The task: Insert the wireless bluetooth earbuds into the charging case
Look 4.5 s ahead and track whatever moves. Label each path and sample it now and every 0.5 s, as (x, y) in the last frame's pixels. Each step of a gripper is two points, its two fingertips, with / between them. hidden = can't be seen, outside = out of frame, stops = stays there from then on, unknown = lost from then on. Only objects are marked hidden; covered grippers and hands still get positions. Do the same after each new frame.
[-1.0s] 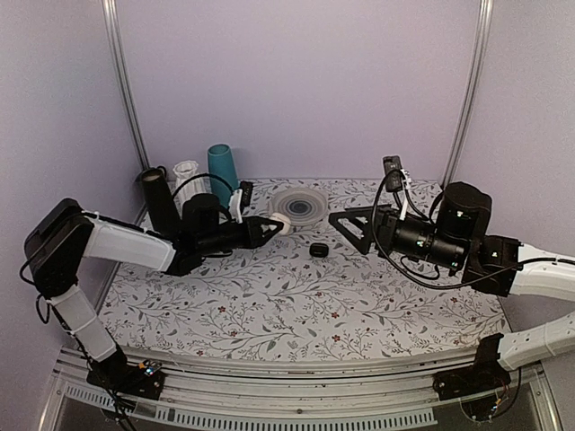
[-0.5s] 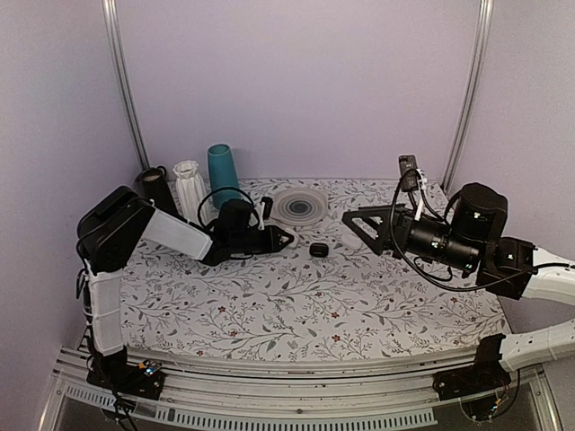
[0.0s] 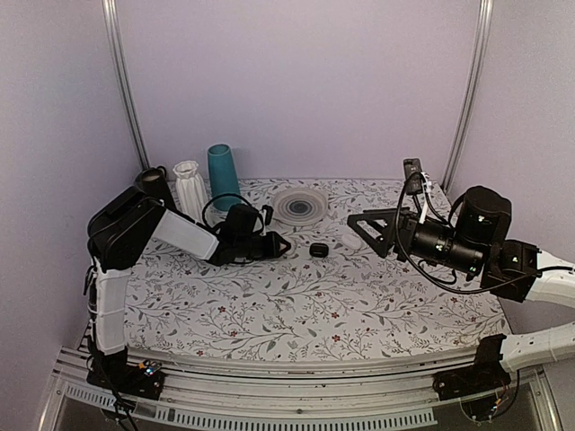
robot's left gripper: (283, 247)/(288, 246) (277, 248)/(289, 246) (267, 244)/(288, 242) (255, 224)/(280, 223) (226, 215)/(251, 216) (200, 227)/(227, 229) (161, 232)/(188, 227) (121, 237)/(152, 228) (116, 235)/(148, 229) (130, 240)/(162, 242)
robot's right gripper: (349, 219)/(363, 215) (346, 221)/(361, 217) (343, 223)/(360, 219) (341, 221)/(362, 220) (361, 216)/(388, 218) (423, 211)/(454, 222) (448, 230)/(478, 239) (444, 219)/(475, 223) stops

